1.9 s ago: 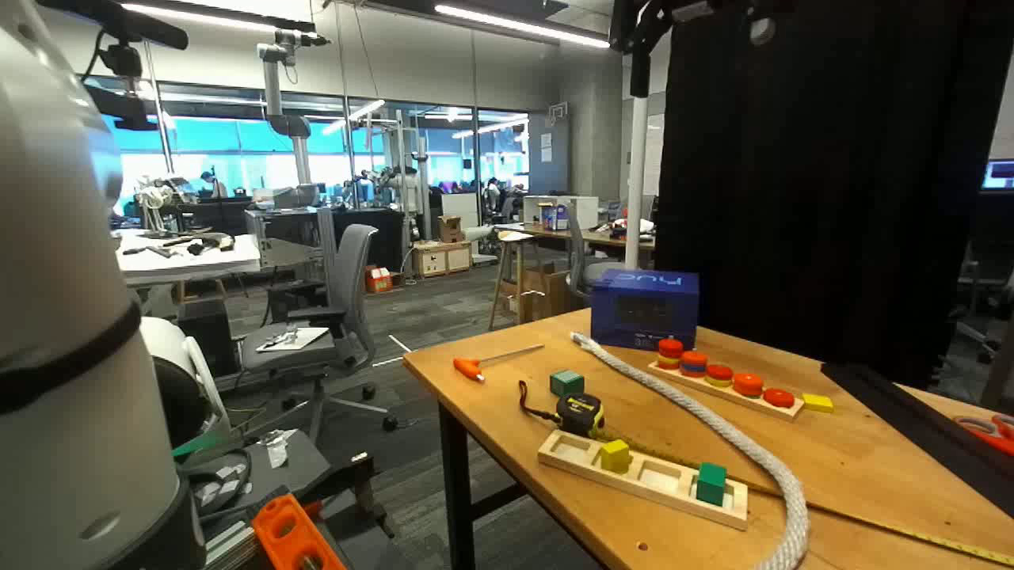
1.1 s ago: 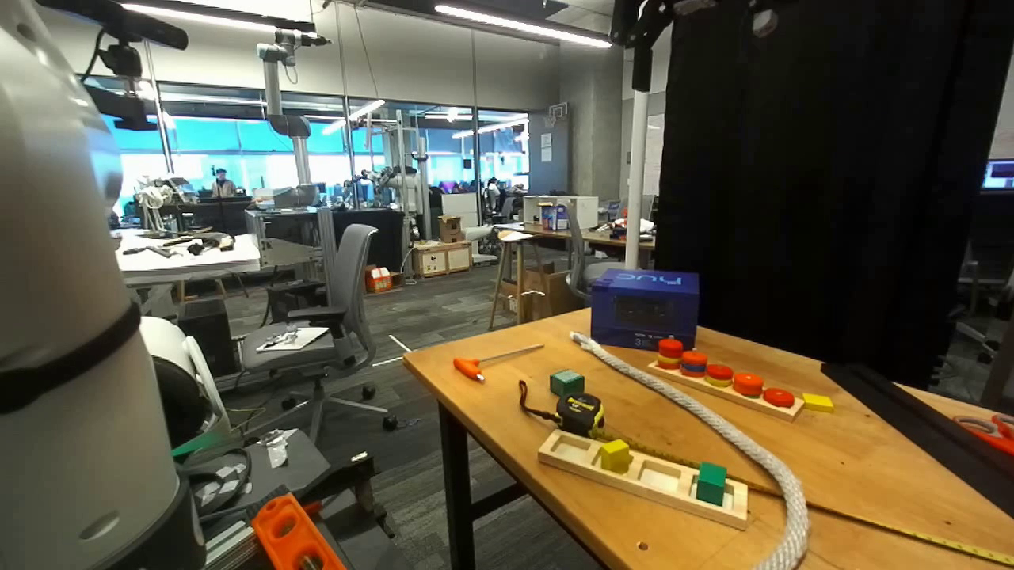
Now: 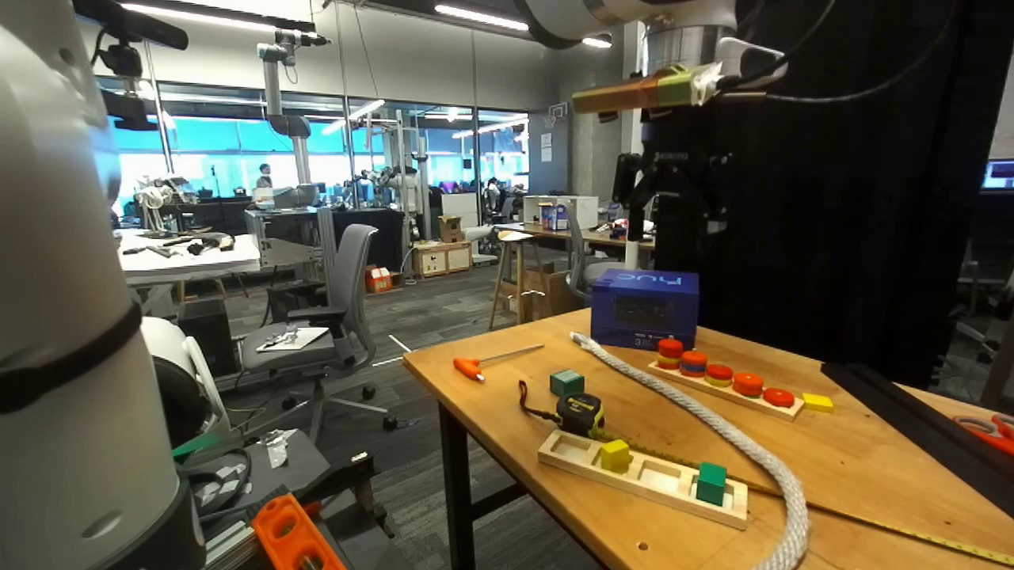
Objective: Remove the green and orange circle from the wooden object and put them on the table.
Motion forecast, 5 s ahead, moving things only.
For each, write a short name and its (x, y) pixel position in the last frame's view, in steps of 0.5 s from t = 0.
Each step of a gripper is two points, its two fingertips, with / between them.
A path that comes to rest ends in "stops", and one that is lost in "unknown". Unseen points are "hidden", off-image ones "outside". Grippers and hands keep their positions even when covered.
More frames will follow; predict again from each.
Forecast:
gripper: (705, 253)/(639, 241) (706, 310)/(657, 291) (714, 329)/(681, 306) (709, 350)/(687, 328) (716, 351)/(707, 333) (696, 354)/(697, 335) (688, 356)/(694, 336) (696, 361)/(704, 341) (695, 367)/(703, 346) (687, 369)/(695, 349) (685, 370)/(690, 357)

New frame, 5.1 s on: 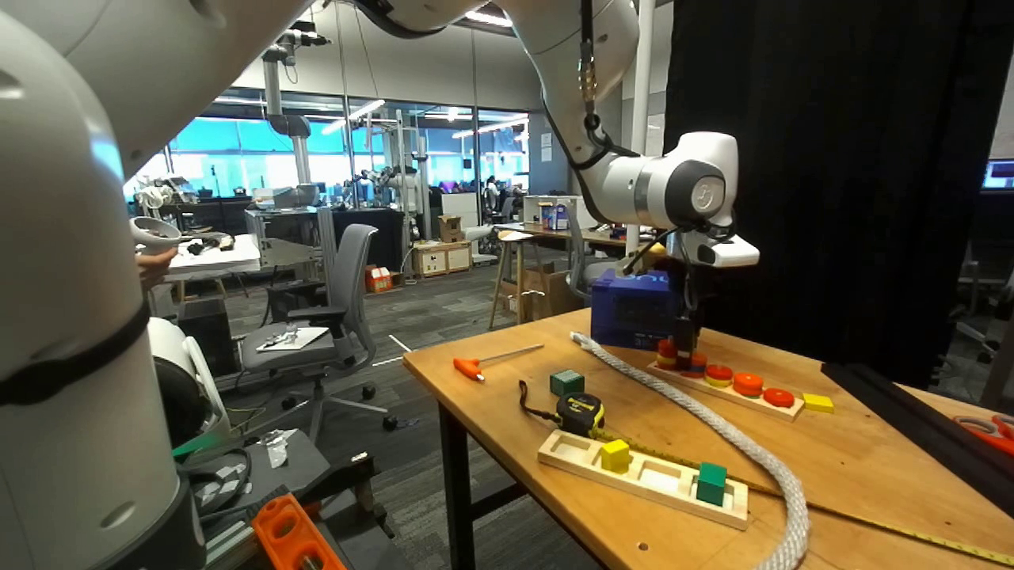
orange ring: (694, 358) (691, 355) (689, 352) (695, 339) (711, 326) (751, 321) (781, 329) (798, 355) (807, 379) (802, 396) (800, 413)
blue ring: (694, 366) (691, 363) (688, 359) (694, 347) (711, 334) (750, 329) (780, 339) (796, 364) (806, 389) (800, 406) (799, 423)
gripper: (685, 369)/(689, 357) (683, 364)/(686, 355) (681, 360)/(683, 351) (683, 351)/(684, 342) (703, 336)/(705, 327) (744, 330)/(745, 320) (769, 341)/(771, 330) (785, 368)/(787, 356) (794, 391)/(797, 379) (787, 408)/(790, 394) (785, 426)/(787, 411)

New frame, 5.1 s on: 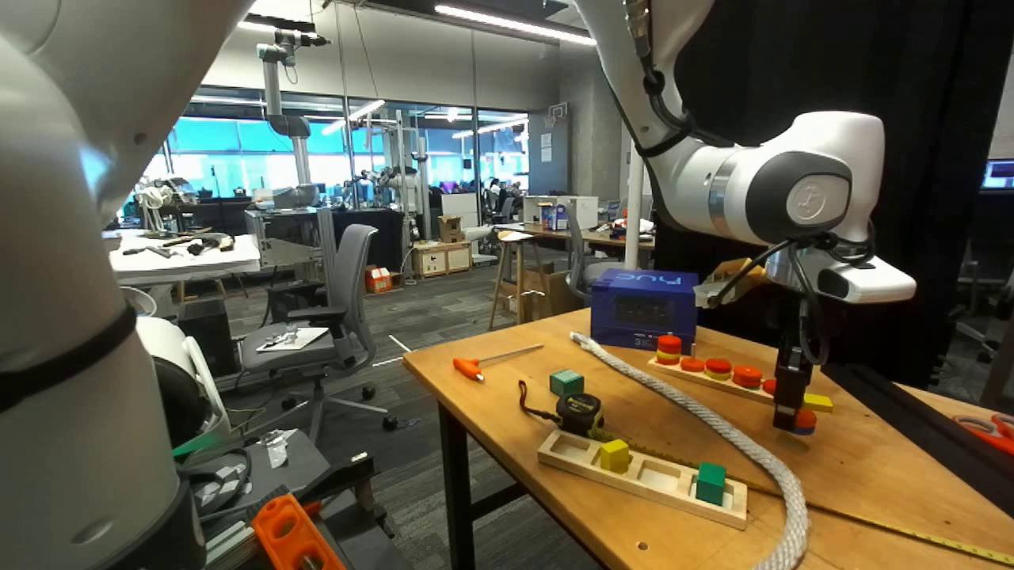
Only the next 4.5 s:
gripper: (785, 428)/(787, 413) (784, 435)/(786, 420) (786, 443)/(790, 420) (783, 433)/(786, 400) (720, 342)/(706, 319) (628, 243)/(602, 234) (548, 115)/(511, 130) (497, 7)/(451, 38) outside/(448, 14) outside/(449, 22)

